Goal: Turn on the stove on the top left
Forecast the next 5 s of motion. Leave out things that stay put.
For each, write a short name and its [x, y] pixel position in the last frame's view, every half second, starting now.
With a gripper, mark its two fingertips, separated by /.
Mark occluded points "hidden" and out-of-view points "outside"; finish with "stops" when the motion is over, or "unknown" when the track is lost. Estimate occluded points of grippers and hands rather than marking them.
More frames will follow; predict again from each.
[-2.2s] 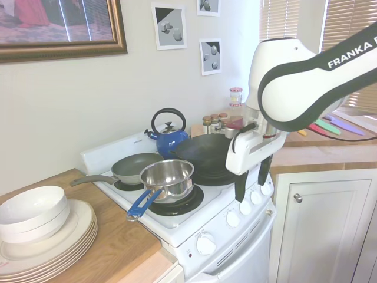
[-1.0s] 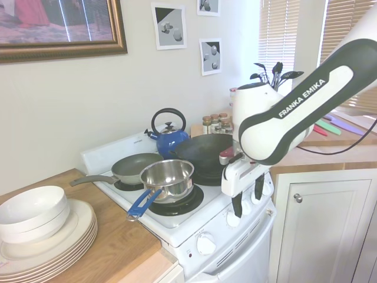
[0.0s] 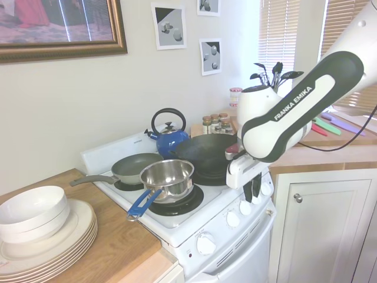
gripper: [254, 196]/[250, 199] [251, 197]/[251, 197] [248, 197]/[248, 197] [249, 199]/[249, 199] [247, 199]/[247, 199] [249, 198]/[249, 198] [251, 201]/[251, 201] [250, 204]/[250, 204] [247, 204]/[247, 204] [244, 207]/[244, 207] [243, 207]/[243, 207]

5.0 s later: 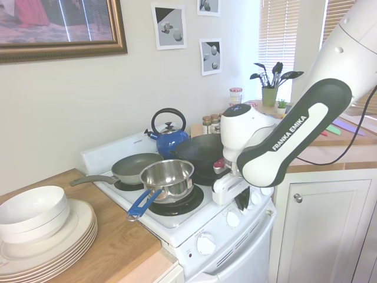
gripper: [243, 207]/[243, 207] [242, 206]/[242, 206] [242, 206]/[242, 206] [242, 206]/[242, 206] [242, 205]/[242, 205] [242, 205]/[242, 205] [241, 202]/[241, 202] [240, 209]/[240, 209] [242, 213]/[242, 213] [246, 219]/[246, 219] [246, 215]/[246, 215]

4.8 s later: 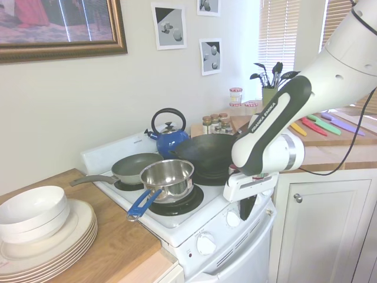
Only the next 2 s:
gripper: [246, 219]/[246, 219] [246, 208]/[246, 208] [247, 205]/[247, 205] [252, 202]/[246, 205] [262, 201]/[250, 209]

